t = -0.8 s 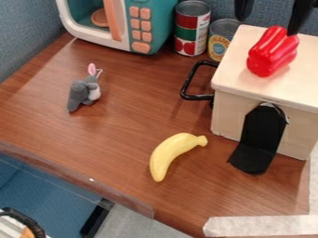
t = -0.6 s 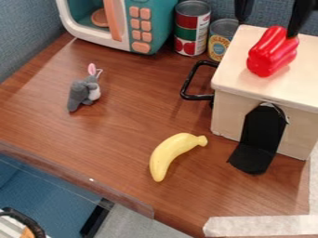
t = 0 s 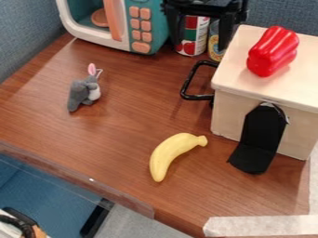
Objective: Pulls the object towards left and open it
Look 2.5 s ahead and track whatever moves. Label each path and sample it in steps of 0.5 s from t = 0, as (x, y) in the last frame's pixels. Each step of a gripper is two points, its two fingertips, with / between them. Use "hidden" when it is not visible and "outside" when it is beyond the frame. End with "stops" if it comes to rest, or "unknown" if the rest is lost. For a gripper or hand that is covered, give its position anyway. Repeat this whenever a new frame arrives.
wooden drawer with red front and black handle: (255, 90) (255, 90) (255, 90) (254, 90) (235, 85) (207, 79)
black robot gripper: (177, 45)/(221, 50) (170, 67)/(208, 68) (167, 83)/(198, 81) (172, 90)/(192, 87) (160, 87)/(173, 85) (136, 82)/(146, 80)

